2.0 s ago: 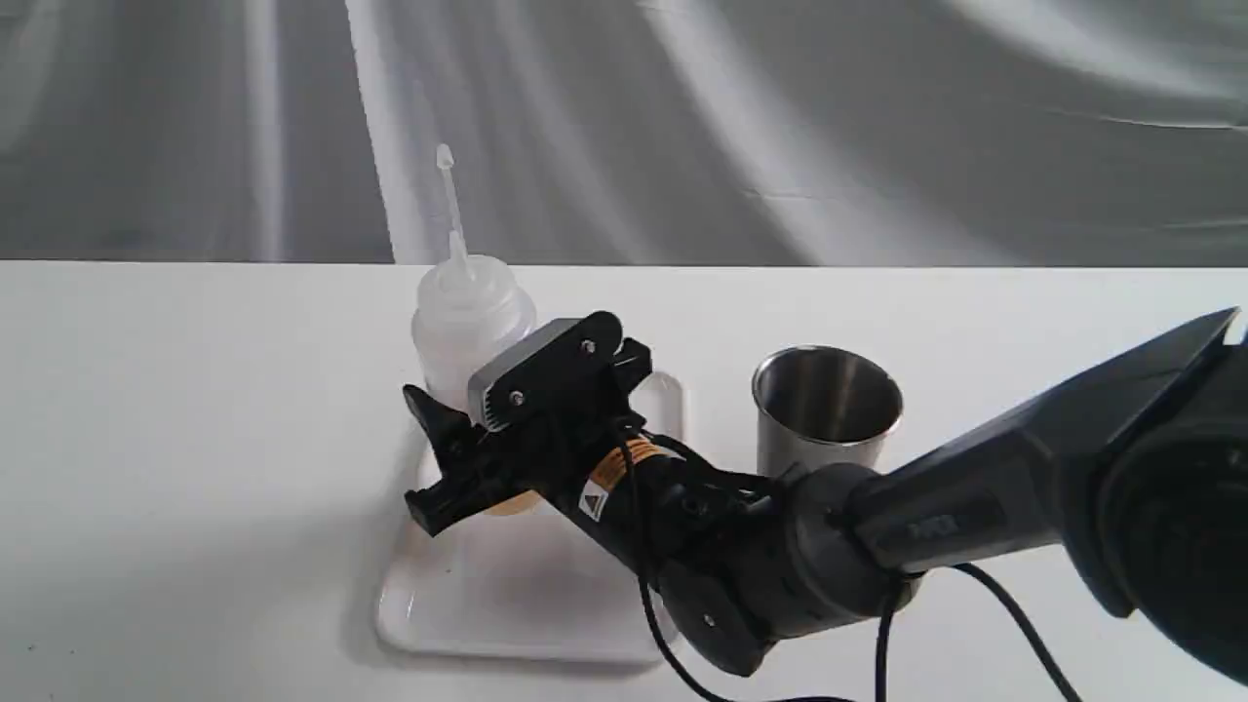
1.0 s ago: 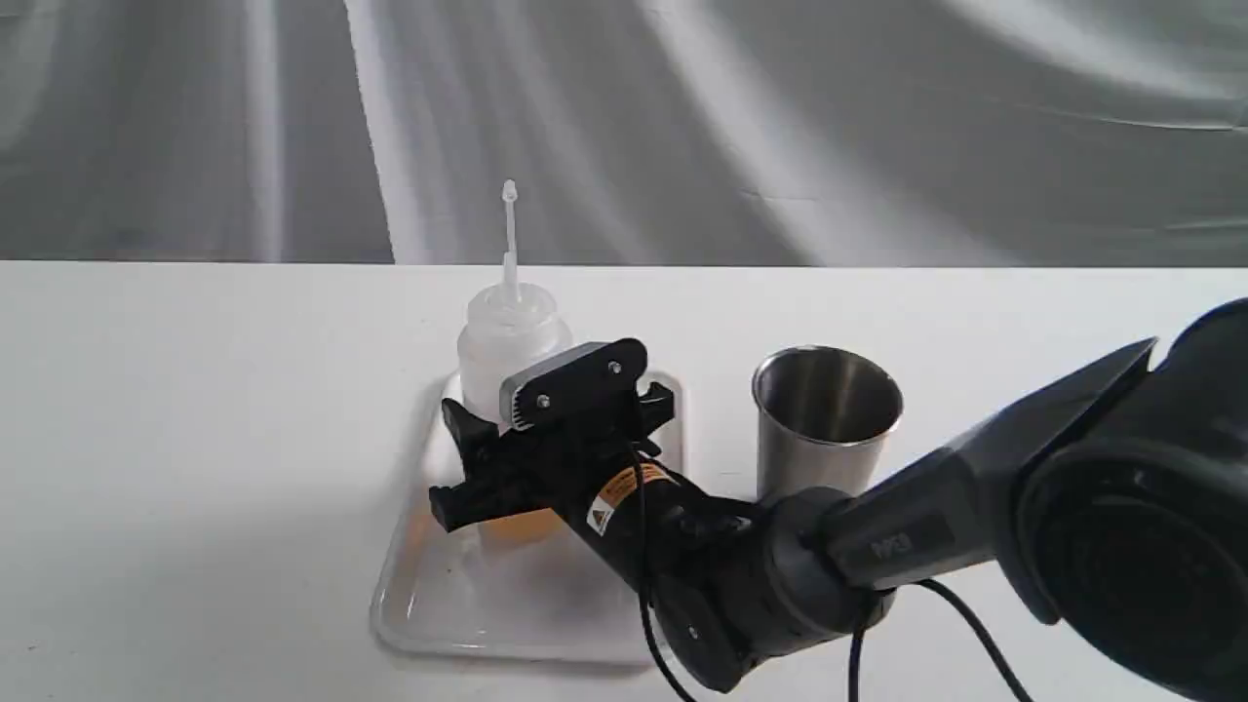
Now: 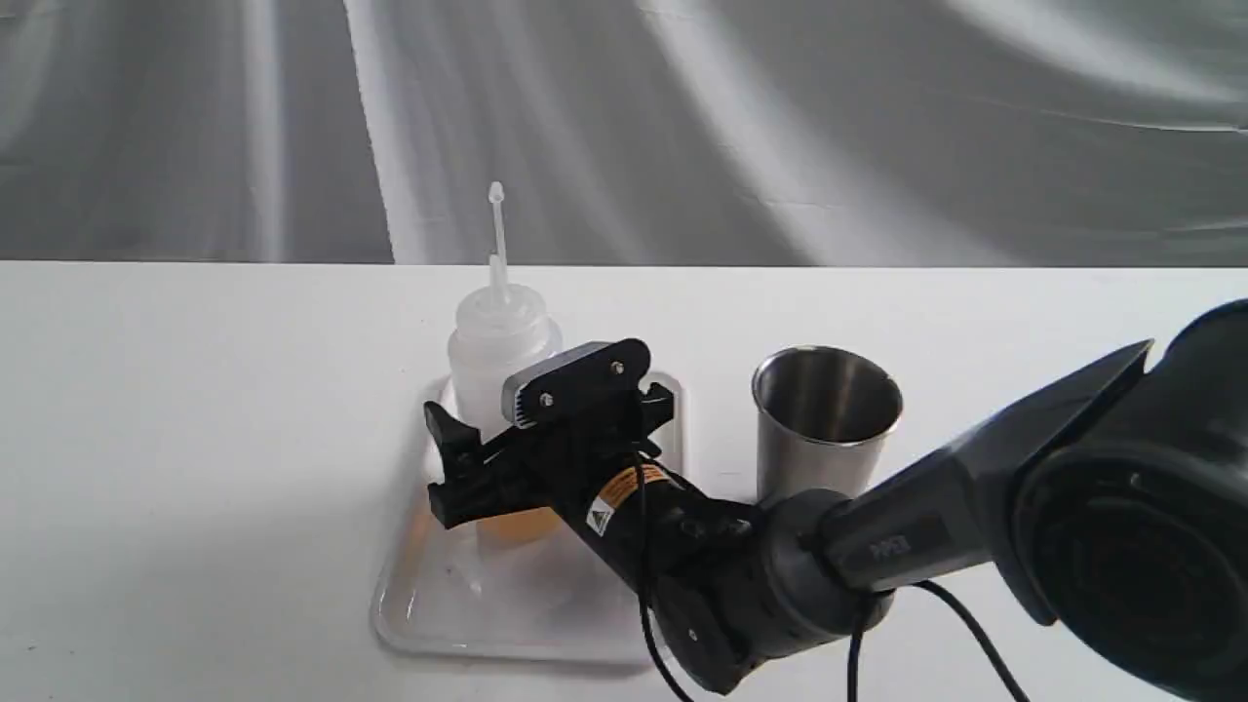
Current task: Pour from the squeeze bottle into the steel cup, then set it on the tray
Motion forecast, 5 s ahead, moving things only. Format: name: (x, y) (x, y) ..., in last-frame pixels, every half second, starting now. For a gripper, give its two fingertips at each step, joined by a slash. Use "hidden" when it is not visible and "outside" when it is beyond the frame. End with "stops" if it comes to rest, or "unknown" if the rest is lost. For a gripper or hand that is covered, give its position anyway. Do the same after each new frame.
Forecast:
robot's right gripper: (442, 416)/(547, 371) (427, 417)/(557, 369) (439, 414)/(574, 356) (464, 382)/(609, 314) (499, 325)/(661, 254) (500, 261)/(679, 152) (544, 288)/(732, 141) (715, 311)/(748, 278) (764, 353)/(764, 353) (882, 604)/(882, 604) outside

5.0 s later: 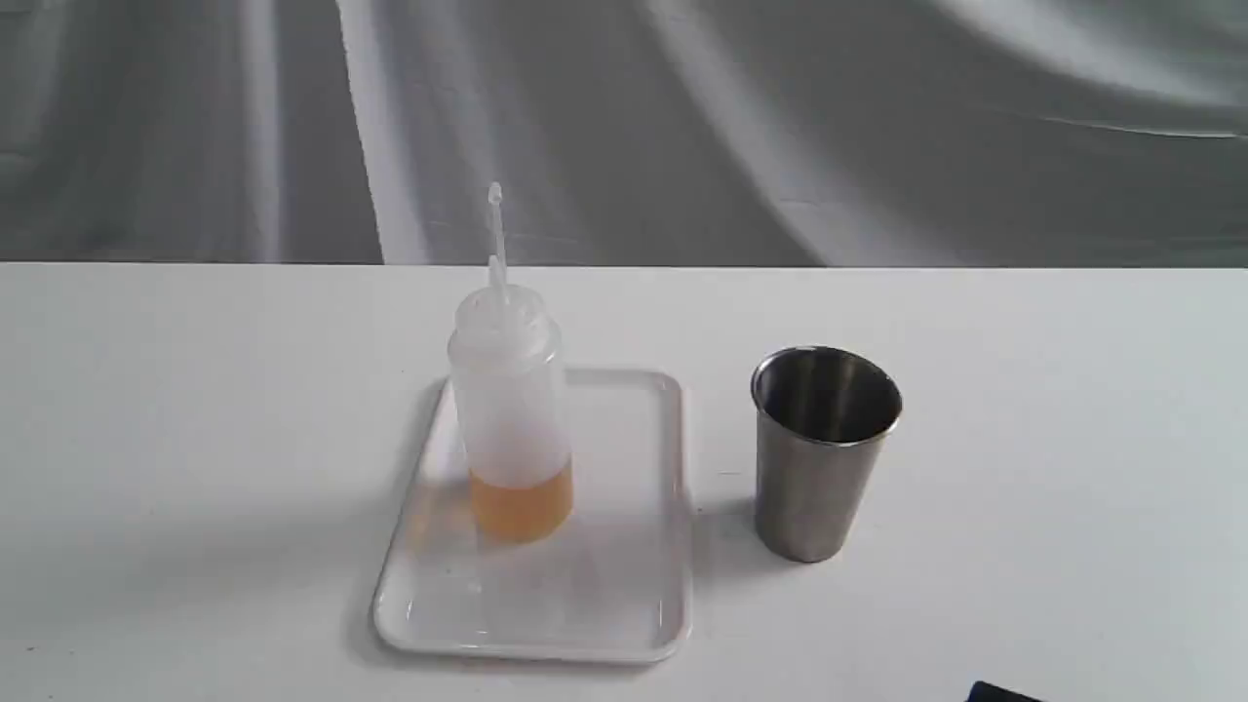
robot's right gripper: outside outside outside outside outside outside (1242, 640)/(1242, 640) outside outside outside outside

